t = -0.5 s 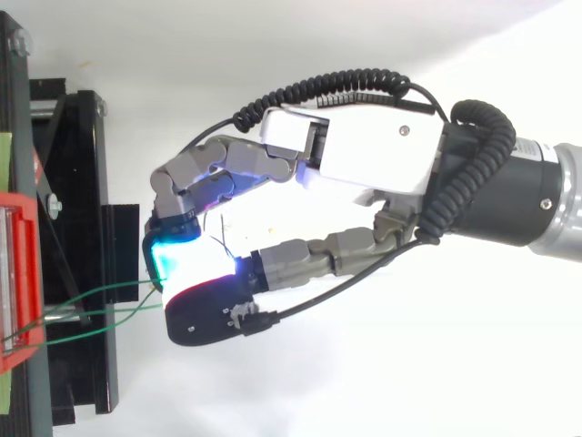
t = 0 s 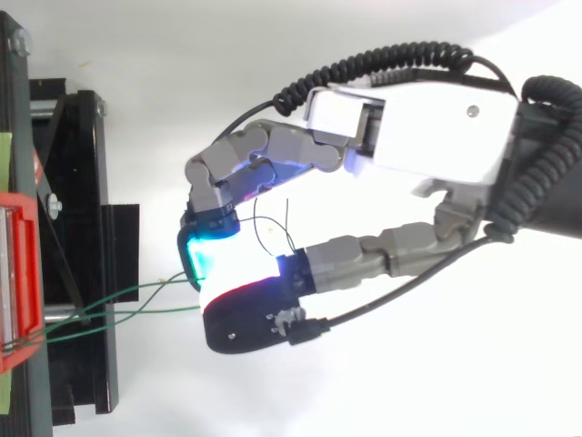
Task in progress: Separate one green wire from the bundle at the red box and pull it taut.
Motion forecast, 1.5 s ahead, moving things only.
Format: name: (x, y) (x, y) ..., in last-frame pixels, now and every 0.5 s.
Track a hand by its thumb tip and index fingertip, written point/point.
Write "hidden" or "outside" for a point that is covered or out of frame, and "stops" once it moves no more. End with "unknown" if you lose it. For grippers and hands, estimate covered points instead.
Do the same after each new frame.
green wire: (164, 283) (167, 295) (168, 300) (168, 300)
robot hand: (212, 307)/(205, 278) (213, 329)/(203, 291) (214, 336)/(204, 296) (215, 337)/(205, 297)

